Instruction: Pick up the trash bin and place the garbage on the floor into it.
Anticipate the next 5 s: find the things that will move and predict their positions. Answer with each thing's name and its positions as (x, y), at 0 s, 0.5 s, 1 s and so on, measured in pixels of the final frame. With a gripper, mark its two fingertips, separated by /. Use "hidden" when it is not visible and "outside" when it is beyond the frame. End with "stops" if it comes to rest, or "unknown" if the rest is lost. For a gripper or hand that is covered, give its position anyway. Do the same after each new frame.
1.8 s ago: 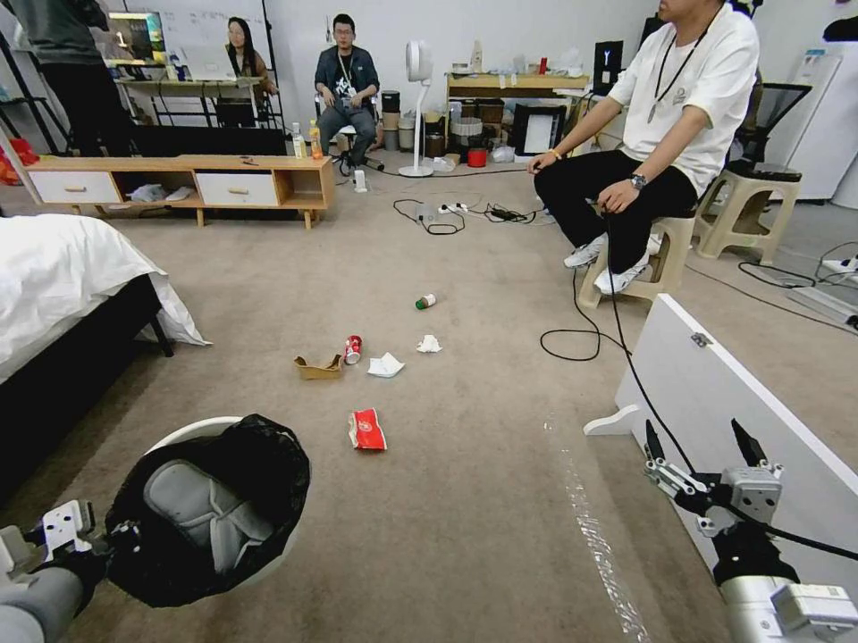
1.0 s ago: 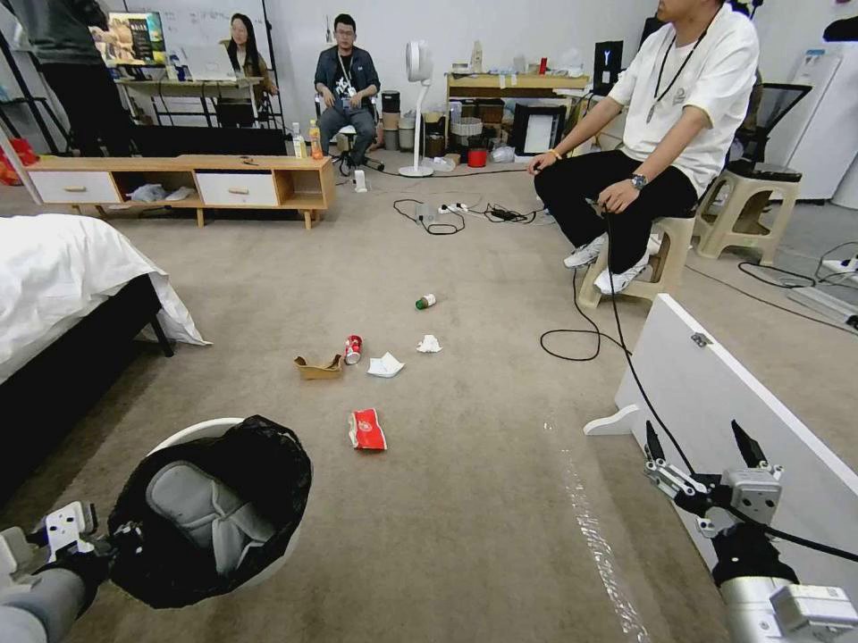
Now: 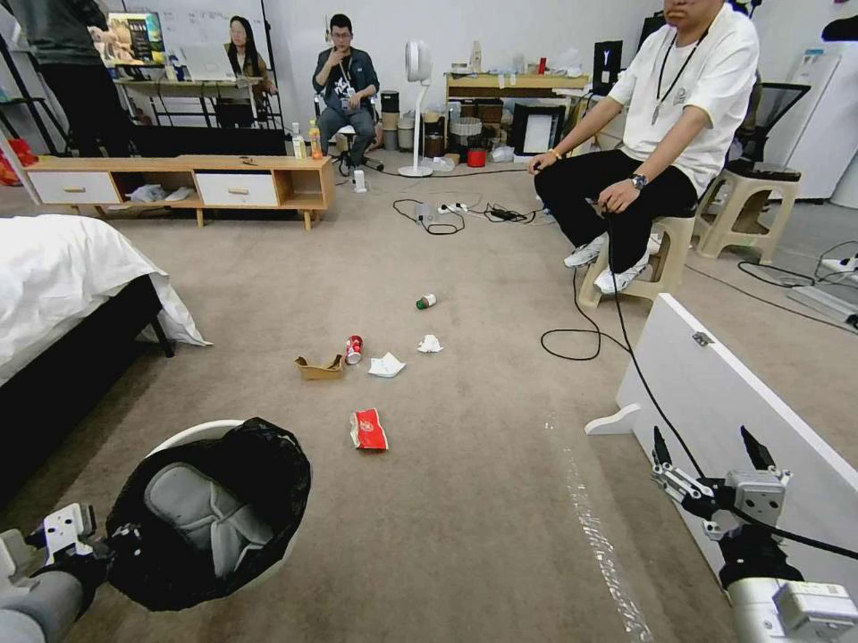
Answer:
red and white paper bag: (369, 430) (388, 429) (408, 429) (408, 429) (407, 443) (402, 491) (399, 540) (398, 579) (399, 579) (404, 578) (410, 577)

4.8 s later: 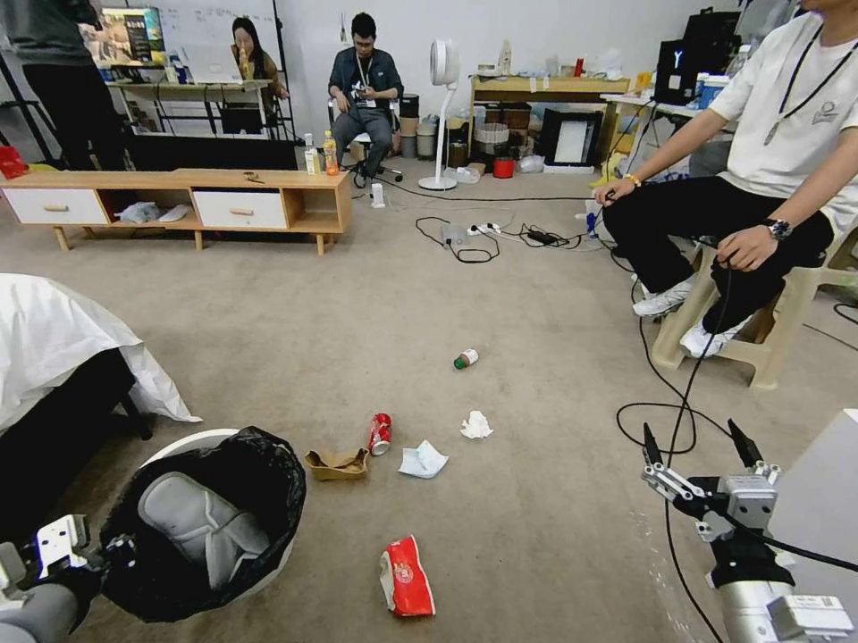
white trash bin with black liner: (204, 524) (204, 524) (204, 525) (205, 529) (201, 537) (189, 549) (177, 558) (169, 563) (165, 564) (157, 568) (155, 571)
robot's left gripper: (134, 534)/(135, 533) (134, 534)/(135, 534) (135, 534)/(137, 534) (134, 538)/(136, 537) (133, 546)/(135, 545) (115, 567)/(116, 567) (103, 579)/(105, 578) (95, 587)/(96, 586) (90, 589)/(91, 588) (82, 594)/(83, 593) (80, 600)/(81, 598)
robot's right gripper: (731, 429)/(647, 431) (730, 429)/(646, 430) (730, 429)/(646, 430) (724, 428)/(641, 429) (640, 444)/(573, 447) (577, 517)/(520, 512) (557, 549)/(504, 544) (517, 554)/(466, 554) (482, 556)/(433, 559) (450, 559)/(402, 562) (444, 553)/(398, 557)

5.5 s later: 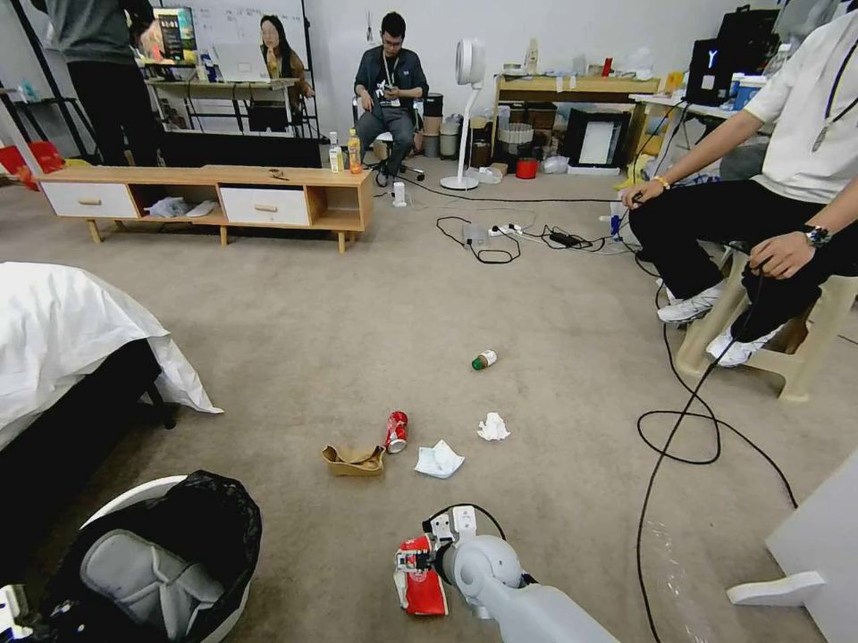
white trash bin with black liner: (153, 572) (153, 573) (157, 575) (157, 575) (157, 574) (161, 569) (185, 541) (208, 513) (223, 500) stops
red and white paper bag: (420, 577) (420, 577) (421, 577) (422, 577) (425, 574) (431, 554) (448, 476) (378, 395) (243, 371) (193, 403) (205, 444)
robot's left gripper: (76, 602)/(77, 601) (76, 604)/(77, 603) (81, 604)/(83, 603) (82, 604)/(83, 603) (82, 602)/(83, 602) (82, 603)/(84, 602) (115, 565)/(116, 564) (140, 521)/(141, 520) (156, 509)/(158, 509) (164, 504)/(165, 504) (162, 505)/(163, 504)
robot's right gripper: (443, 555)/(398, 559) (447, 567)/(402, 572) (447, 576)/(402, 582) (434, 578)/(409, 582) (422, 576)/(421, 576) (419, 570)/(419, 570) (449, 477)/(449, 477) (403, 386)/(403, 387) (216, 358)/(216, 358) (190, 441)/(189, 441) (207, 469)/(207, 469)

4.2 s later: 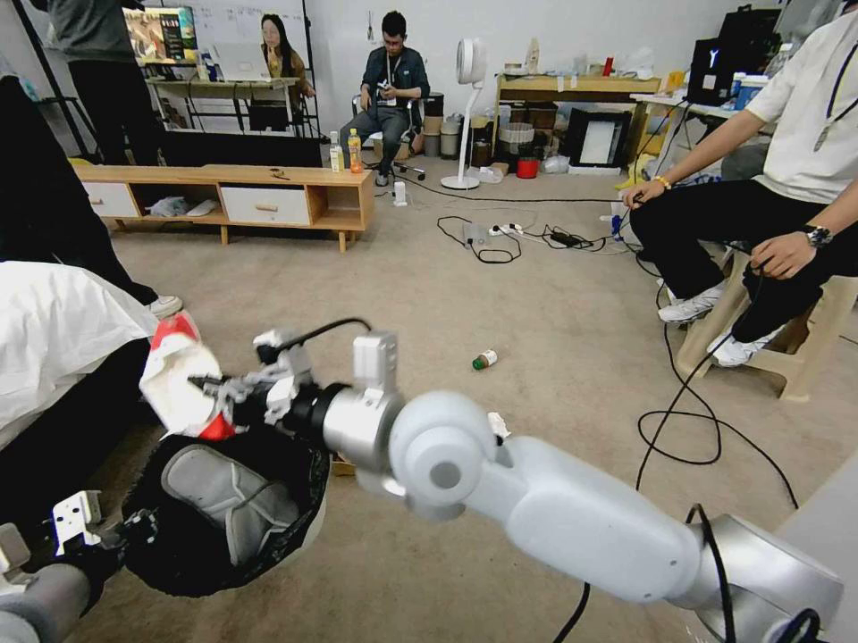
white trash bin with black liner: (227, 497) (227, 497) (227, 498) (227, 498) (227, 501) (228, 503) (226, 507) (224, 509) (212, 516) (201, 536) (199, 540)
red and white paper bag: (185, 379) (198, 420) (210, 460) (223, 501) (224, 513) (225, 523) (226, 525) (224, 526) (252, 517) (256, 539) (255, 542)
robot's left gripper: (160, 507)/(162, 506) (163, 505)/(165, 505) (162, 505)/(163, 504) (160, 507)/(161, 507) (160, 510)/(161, 509) (161, 513)/(162, 512) (161, 516)/(162, 515) (158, 518)/(159, 518) (143, 525)/(144, 524) (127, 546)/(129, 545) (123, 554)/(124, 554)
robot's right gripper: (194, 391)/(193, 391) (197, 457)/(197, 457) (212, 477)/(212, 477) (231, 504)/(231, 504) (253, 498)/(228, 512) (281, 469)/(222, 499) (309, 407)/(244, 433) (379, 351)/(320, 364) (555, 278)/(497, 277) (662, 316)/(587, 319) (668, 371)/(586, 376)

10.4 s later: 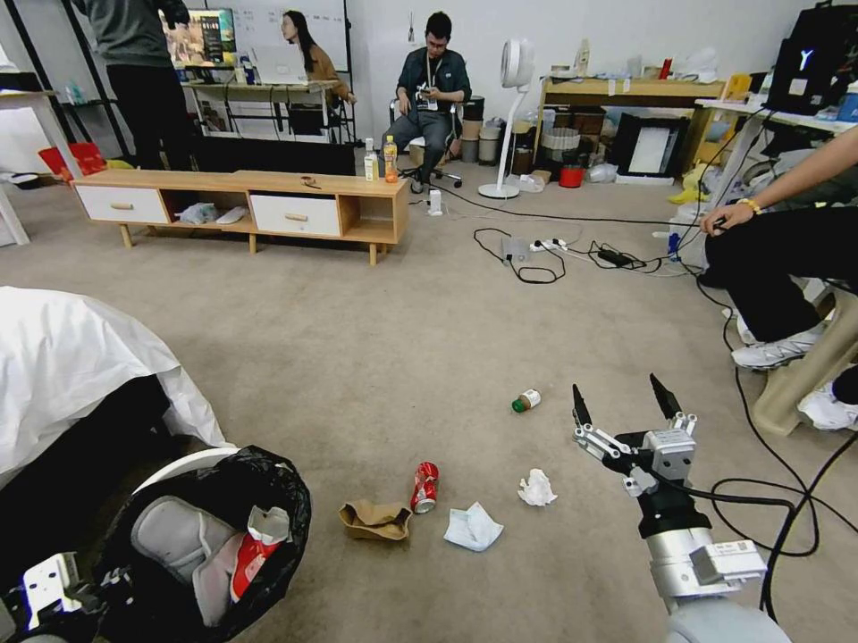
robot's right gripper: (653, 383)/(576, 392) (653, 382)/(576, 392) (651, 383)/(575, 393) (651, 383)/(575, 392) (648, 382)/(573, 391) (632, 385)/(562, 394) (569, 453)/(513, 456) (583, 504)/(530, 507) (573, 536)/(523, 541) (553, 541)/(506, 547) (535, 545)/(489, 552)

